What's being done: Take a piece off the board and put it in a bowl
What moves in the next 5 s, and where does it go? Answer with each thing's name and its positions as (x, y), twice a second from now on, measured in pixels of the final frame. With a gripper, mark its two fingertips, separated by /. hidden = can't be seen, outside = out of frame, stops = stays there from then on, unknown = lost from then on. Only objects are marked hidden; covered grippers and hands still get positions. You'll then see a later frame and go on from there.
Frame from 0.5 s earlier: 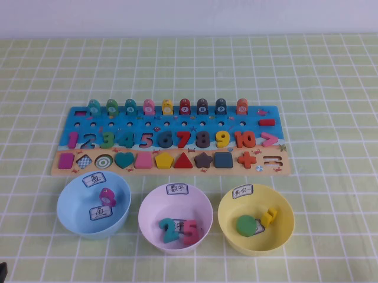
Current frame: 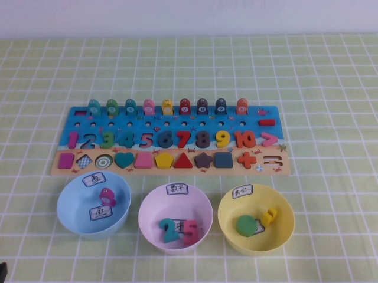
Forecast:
pink greater-than sign piece: (269, 140) (269, 140) (269, 140) (269, 140) (269, 140) (269, 140) (269, 140) (269, 140) (269, 140) (270, 140) (271, 131)
robot's right gripper: outside outside outside outside (356, 115)/(356, 115) (299, 121)/(300, 120) (275, 139)/(297, 128) (263, 134)/(283, 124) (261, 142)/(281, 133) (264, 145)/(277, 139) (264, 138)/(276, 132)

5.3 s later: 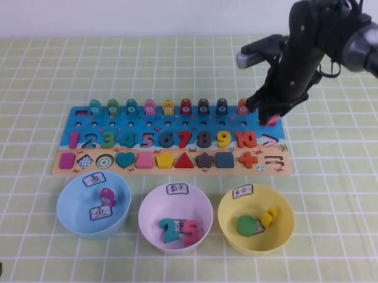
pink greater-than sign piece: (272, 119) hidden hidden hidden (262, 242) stops
robot's right gripper: (264, 120)/(277, 114) (276, 141)/(291, 135) (264, 208)/(277, 198) (258, 226)/(269, 213) (247, 230)/(260, 214) (259, 184)/(259, 183) (339, 189)/(339, 189) (365, 247)/(365, 247) outside outside outside

